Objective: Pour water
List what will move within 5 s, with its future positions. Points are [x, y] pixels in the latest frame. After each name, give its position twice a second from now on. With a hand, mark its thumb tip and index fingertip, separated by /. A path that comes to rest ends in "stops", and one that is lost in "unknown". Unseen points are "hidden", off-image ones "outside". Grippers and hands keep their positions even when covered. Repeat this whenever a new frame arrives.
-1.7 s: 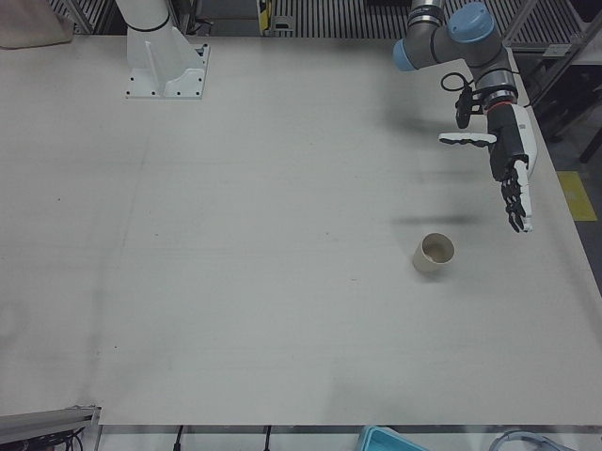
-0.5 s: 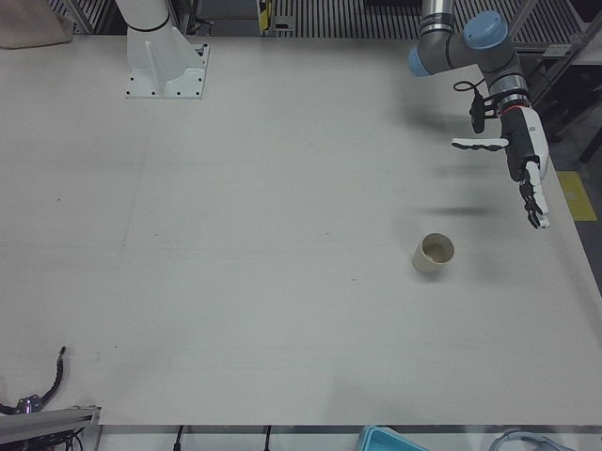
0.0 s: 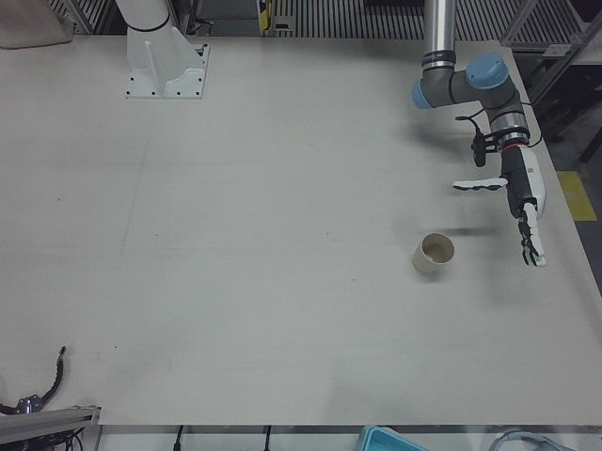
right robot hand: [453, 185]/[541, 265] [449, 196]/[531, 275] [445, 207]/[521, 285] [439, 214]/[508, 290] [431, 216]/[491, 292] [423, 219]/[473, 294] [414, 222]/[457, 296] [405, 225]/[441, 298] [399, 227]/[429, 296] [400, 227]/[425, 286] [401, 226]/[422, 277]

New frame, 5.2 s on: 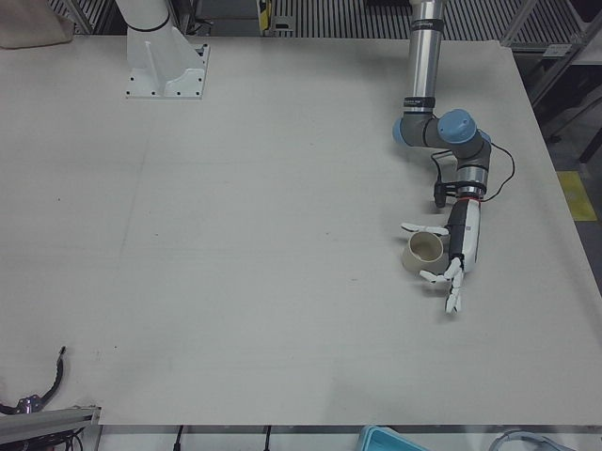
beige cup: [422, 252] [422, 251] [422, 251] [424, 251] [427, 251] [432, 250] [437, 250] [437, 247] [434, 242] [436, 239] [438, 236]
right robot hand: [402, 225]/[420, 272] [401, 226]/[418, 274] [401, 227]/[416, 275] [401, 232]/[416, 273] [402, 240]/[419, 268] [407, 244]/[424, 268] [411, 248]/[429, 269] [412, 249]/[429, 266] [410, 247]/[426, 263] [412, 241]/[427, 260] [414, 233]/[428, 256]

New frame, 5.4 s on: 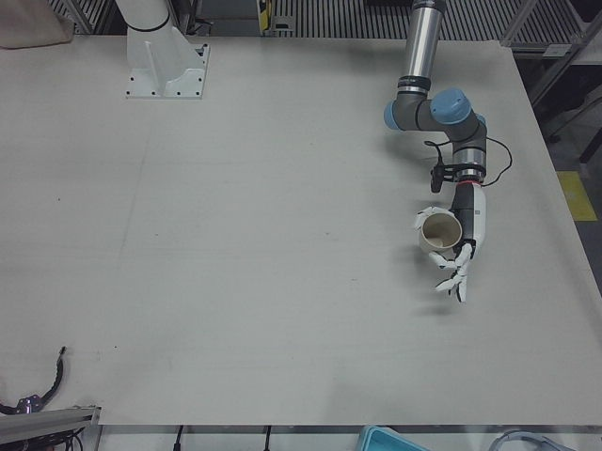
beige cup: [440, 233] [439, 234] [437, 235] [435, 235] [435, 233] [437, 231] [440, 229] [440, 230] [439, 231] [430, 229] [421, 227]
right robot hand: [416, 226]/[430, 254] [414, 228]/[428, 254] [413, 229]/[427, 255] [411, 230]/[425, 255] [410, 228]/[424, 254] [413, 226]/[427, 252] [415, 225]/[430, 250] [415, 225]/[429, 250] [414, 226]/[428, 251] [406, 224]/[419, 249] [397, 222]/[410, 247]

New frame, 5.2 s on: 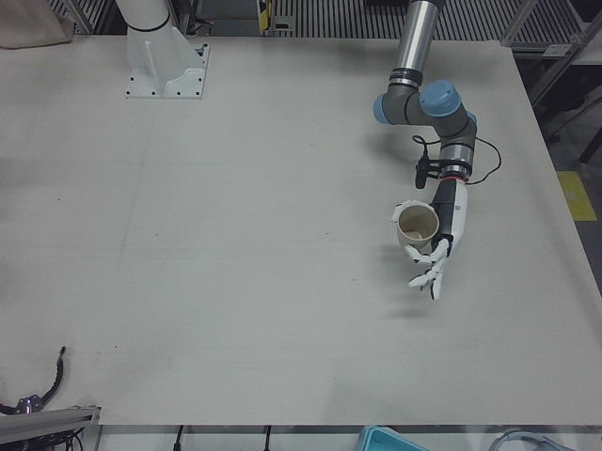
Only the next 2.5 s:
beige cup: [418, 226] [306, 210] [195, 193] [131, 179] [114, 168] [98, 157]
right robot hand: [393, 221]/[405, 246] [292, 199]/[292, 230] [190, 176]/[178, 213] [132, 160]/[113, 199] [117, 148]/[95, 188] [102, 137]/[78, 177]

